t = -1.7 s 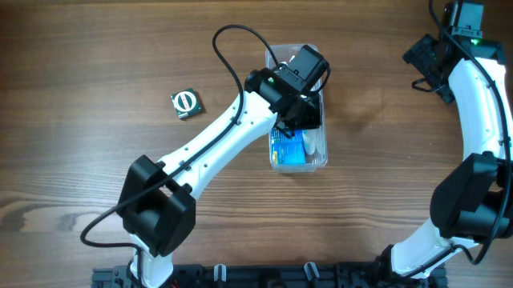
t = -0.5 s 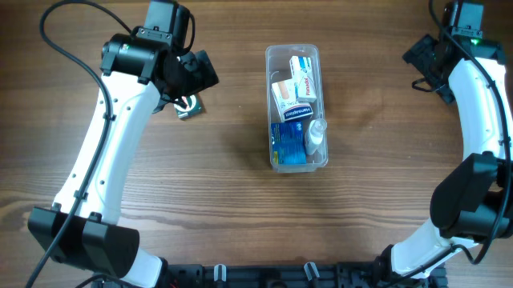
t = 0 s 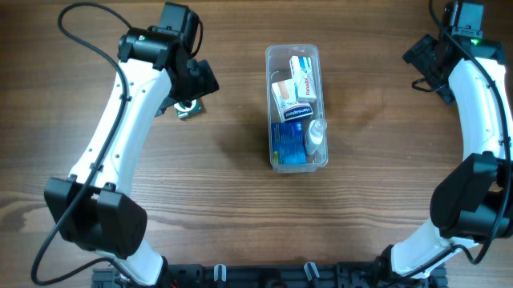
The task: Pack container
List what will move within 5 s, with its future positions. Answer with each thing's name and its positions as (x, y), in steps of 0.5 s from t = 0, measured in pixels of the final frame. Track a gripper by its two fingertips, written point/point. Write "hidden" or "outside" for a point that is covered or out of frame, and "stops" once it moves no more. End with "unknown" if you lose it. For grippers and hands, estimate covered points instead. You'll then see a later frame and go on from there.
small dark green box with round white label: (186, 104) (186, 104) (186, 104) (186, 104) (186, 104) (186, 104) (185, 103) (185, 97) (185, 89) hidden (255, 90)
left gripper: (162, 109)/(209, 90) (161, 111)/(207, 93) (160, 113)/(206, 96) (160, 112)/(205, 95) (162, 114)/(206, 97) (164, 115)/(205, 100) (169, 113)/(200, 101) (172, 108)/(201, 97) (205, 106)/(234, 100) (238, 103)/(267, 101) (220, 87)/(250, 83)

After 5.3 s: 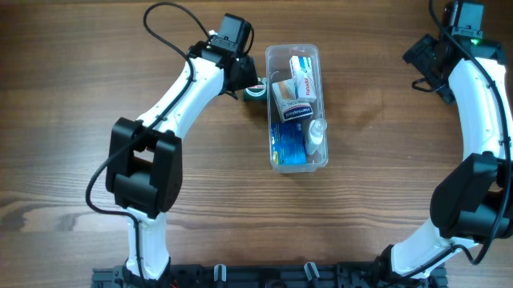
small dark green box with round white label: (255, 90) (255, 90) (248, 93) (241, 96) (235, 100) (234, 106) (234, 109) stops
left gripper: (224, 89)/(251, 84) (228, 94)/(253, 87) (225, 97)/(251, 92) (222, 100)/(249, 96) (220, 103)/(249, 100) (220, 104)/(260, 102) (218, 102)/(263, 100) (215, 102)/(260, 100) (206, 106)/(251, 98) (208, 111)/(251, 103) (213, 114)/(245, 108)

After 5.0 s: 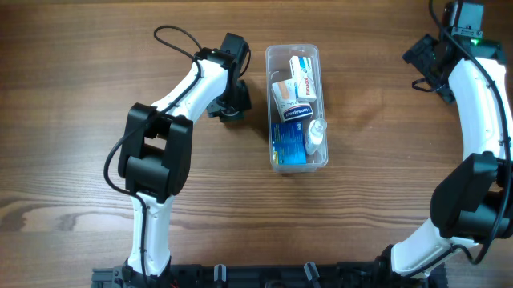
small dark green box with round white label: (232, 110) (232, 99) hidden hidden hidden (292, 118) stops
left gripper: (213, 114)/(245, 108) (212, 106)/(244, 100) (265, 105)/(295, 104) (270, 113)/(299, 110) (274, 119)/(304, 114) (266, 117)/(302, 112) (227, 106)/(274, 101) (222, 137)/(270, 136) (212, 156)/(261, 157) (192, 154)/(241, 155) (172, 151)/(221, 152)

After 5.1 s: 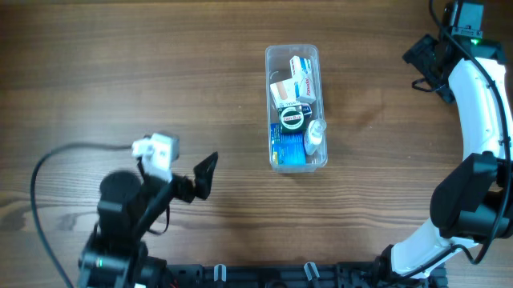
left gripper: (168, 150)/(217, 152) (152, 151)/(195, 161) (143, 143)/(188, 155) (147, 145)/(192, 155) stops
right gripper: (409, 60)/(446, 99) (409, 60)/(446, 99) (409, 60)/(446, 99) (409, 60)/(446, 99) (409, 60)/(446, 99) (409, 60)/(446, 99) (401, 60)/(439, 98) (359, 122)/(402, 133) (356, 139)/(398, 138) (357, 147)/(398, 144) (369, 144)/(411, 145)

